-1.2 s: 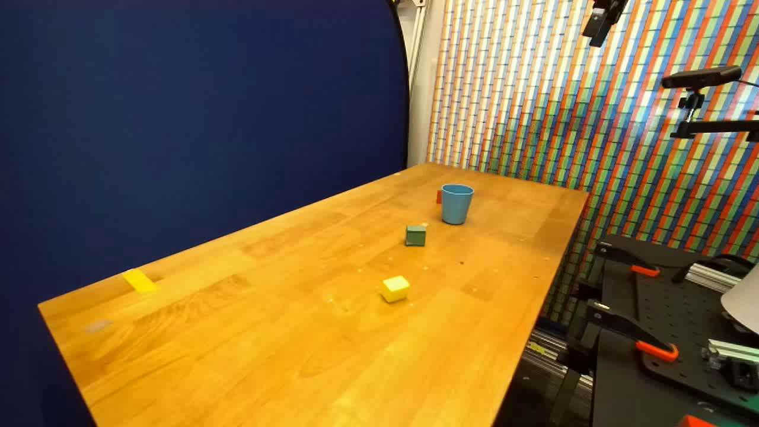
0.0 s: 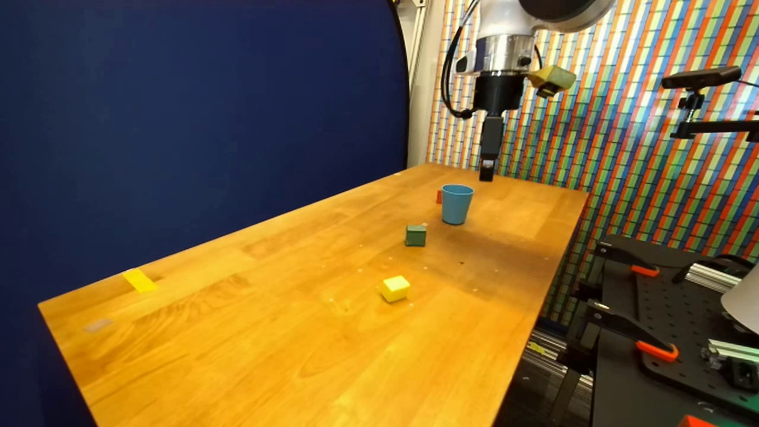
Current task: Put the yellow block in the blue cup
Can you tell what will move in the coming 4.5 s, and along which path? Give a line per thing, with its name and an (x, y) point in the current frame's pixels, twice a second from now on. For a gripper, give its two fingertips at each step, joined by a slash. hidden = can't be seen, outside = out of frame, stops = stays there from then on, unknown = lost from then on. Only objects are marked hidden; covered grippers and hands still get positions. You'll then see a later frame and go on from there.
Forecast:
yellow block: (395, 288) (395, 288) (395, 288) (393, 292) (391, 295) (397, 238) (418, 182) (452, 160) (464, 169) (464, 173)
gripper: (487, 169)/(487, 179) (448, 225)/(451, 242) (423, 268)/(431, 288) (402, 285)/(411, 305) (391, 299)/(398, 315) (392, 278)/(394, 286) (418, 183)/(416, 188) (459, 164)/(455, 168) (468, 176)/(464, 180) (469, 176)/(461, 183)

